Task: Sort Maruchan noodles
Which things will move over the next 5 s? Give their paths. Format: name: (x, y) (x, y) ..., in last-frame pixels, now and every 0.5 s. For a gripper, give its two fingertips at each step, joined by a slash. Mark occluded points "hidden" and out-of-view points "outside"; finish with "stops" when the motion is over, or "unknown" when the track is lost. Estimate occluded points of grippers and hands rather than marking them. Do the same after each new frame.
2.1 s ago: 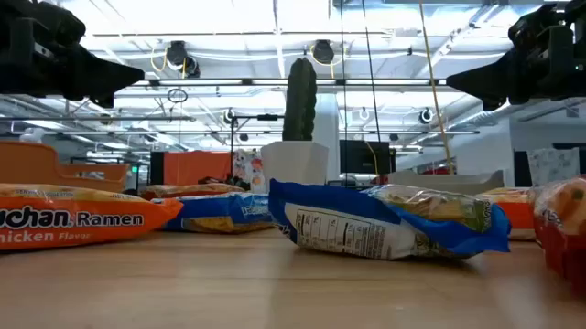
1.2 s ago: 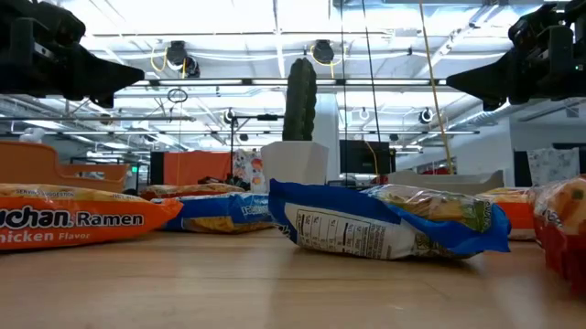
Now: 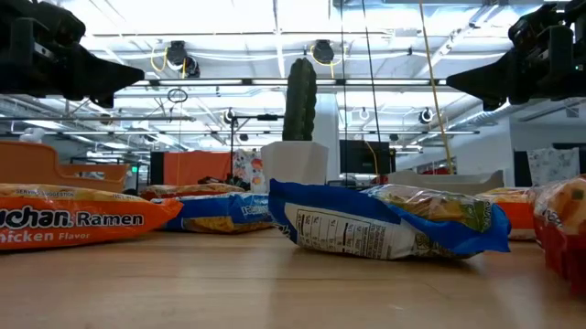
robot's left gripper: (143, 75)/(143, 75) (143, 75)/(143, 75) (143, 75)/(143, 75) (143, 75)/(143, 75) (143, 75)/(143, 75) (143, 75)/(143, 75) (143, 75)/(143, 75) (146, 77)/(146, 77) (148, 59)/(148, 59) (159, 14)/(159, 14) outside
robot's right gripper: (448, 85)/(448, 85) (447, 80)/(447, 80) (447, 78)/(447, 78) (448, 65)/(448, 65) (434, 18)/(434, 18) outside outside outside (377, 3)/(377, 3) (371, 62)/(371, 62) (382, 77)/(382, 77)

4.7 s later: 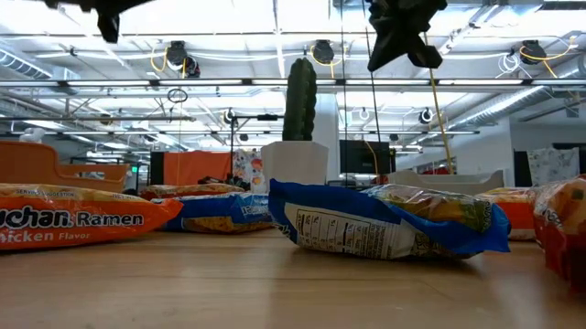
red and yellow ramen packet: (504, 203) (504, 203) (504, 203) (504, 203) (504, 203) (504, 203) (502, 203) (457, 178) (380, 113) (331, 56) (330, 49)
robot's left gripper: outside outside outside outside (192, 8)/(192, 8) (204, 22)/(204, 22) (207, 19)/(207, 19) (216, 18)/(216, 18) (229, 17)/(232, 8) outside (301, 35)/(326, 17)
robot's right gripper: (373, 70)/(373, 70) (392, 75)/(392, 75) (423, 109)/(423, 109) (465, 150)/(467, 153) (489, 181)/(488, 184) (490, 196)/(486, 197) (505, 212)/(505, 211) (440, 169)/(441, 169) (335, 63)/(335, 63) (330, 23)/(330, 23) (327, 18)/(327, 18)

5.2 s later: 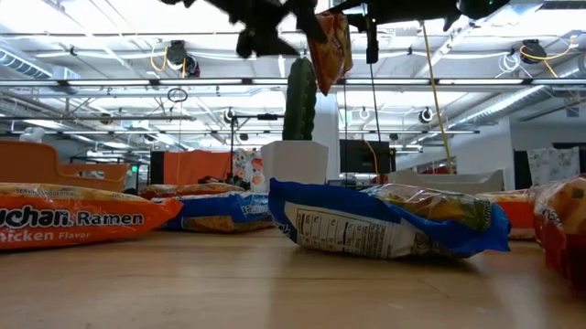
red and yellow ramen packet: (330, 50) (329, 50) (329, 50) (316, 48) (286, 48) (243, 42) (156, 51) (81, 76) (60, 129) (46, 144) (40, 163)
robot's left gripper: (301, 51)/(326, 35) (306, 45)/(332, 28) (317, 32)/(333, 22) (313, 28)/(320, 23) (285, 31)/(289, 25) (245, 27)/(250, 18) (162, 37)/(164, 26) (102, 67)/(103, 57) (83, 123)/(82, 114) (70, 128)/(70, 118) (66, 143)/(72, 130)
robot's right gripper: (327, 16)/(327, 16) (328, 20)/(328, 20) (327, 18)/(327, 18) (329, 19)/(330, 23) outside/(349, 14) (362, 6)/(368, 20) (355, 24)/(359, 38) (355, 27)/(360, 42) (355, 13)/(360, 29) (357, 20)/(364, 36) (358, 44)/(366, 57)

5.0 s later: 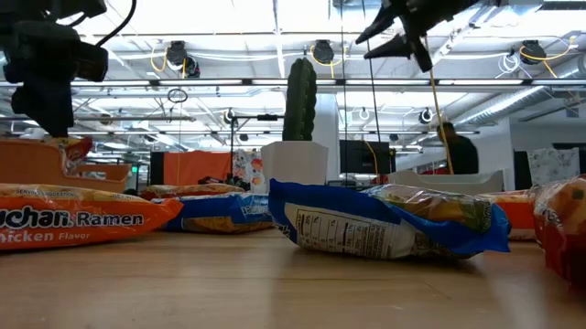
red and yellow ramen packet: (40, 163) (53, 178) stops
robot's left gripper: (66, 143)/(72, 130) (120, 142)/(133, 133) (146, 137)/(157, 127) (146, 131)/(152, 117) (143, 124)/(148, 106) (157, 114)/(163, 96) (162, 121)/(175, 107) (186, 134)/(200, 121) (196, 130)/(203, 115) (190, 134)/(195, 120) (180, 141)/(188, 126)
robot's right gripper: (358, 44)/(366, 57) (370, 54)/(374, 68) (358, 35)/(363, 51) outside/(362, 5) (325, 16)/(336, 37) (344, 68)/(355, 85) (372, 114)/(372, 128) (383, 168)/(375, 180) (350, 183)/(353, 198) (323, 176)/(338, 196) (360, 183)/(375, 204)

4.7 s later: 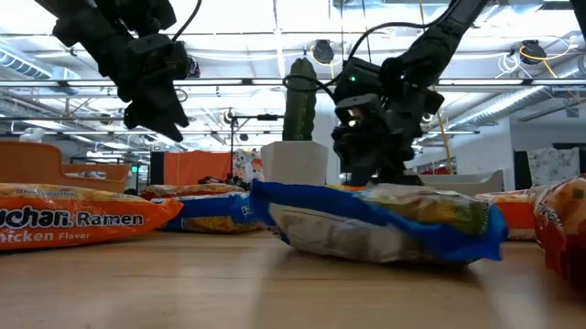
orange and yellow ramen packet: (375, 211) (376, 208) (377, 205) (378, 202) (365, 207) (323, 164) (327, 132) (331, 100) (328, 98) (328, 97) (336, 97)
robot's left gripper: (181, 141)/(186, 127) (179, 142)/(191, 126) (179, 140)/(196, 127) (180, 143)/(196, 132) (180, 144)/(190, 131) (185, 141)/(194, 128) (200, 126)/(215, 113) (220, 104)/(231, 89) (223, 99)/(231, 72) (228, 92)/(236, 65) (242, 87)/(254, 62)
robot's right gripper: (355, 188)/(371, 208) (361, 179)/(373, 201) (375, 188)/(379, 209) (367, 200)/(368, 204) (330, 182)/(330, 182) (313, 126)/(313, 126) (332, 65)/(332, 65) (337, 57)/(337, 57) (330, 64)/(330, 64) (329, 60)/(329, 60) (337, 61)/(337, 61)

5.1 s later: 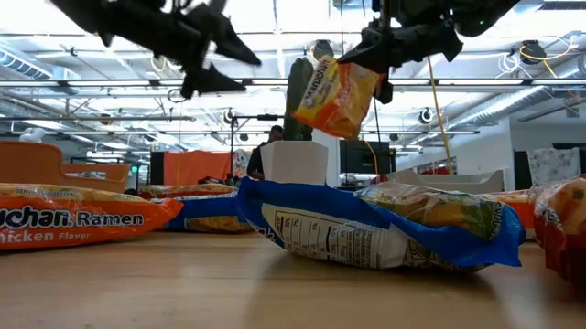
orange and yellow ramen packet: (338, 97) (340, 87) (322, 69) (314, 55) (311, 46) (316, 49) (323, 52) (321, 57) (318, 63) (318, 56) (319, 40)
robot's left gripper: (249, 90)/(263, 67) (269, 90)/(285, 67) (271, 67)/(281, 39) (272, 53)/(276, 21) (266, 68)/(272, 41) (269, 70)/(276, 39) (286, 83)/(292, 53) (302, 64)/(302, 29) (303, 62)/(303, 43) (303, 77)/(304, 64) (306, 76)/(308, 62)
robot's right gripper: (340, 61)/(340, 61) (343, 54)/(343, 54) (327, 43)/(327, 43) (319, 16)/(319, 16) (319, 15)/(319, 15) (325, 18)/(325, 18) (327, 18)/(327, 18) (323, 21)/(323, 21) (323, 30)/(323, 30) (327, 41)/(327, 41) (335, 9)/(334, 26)

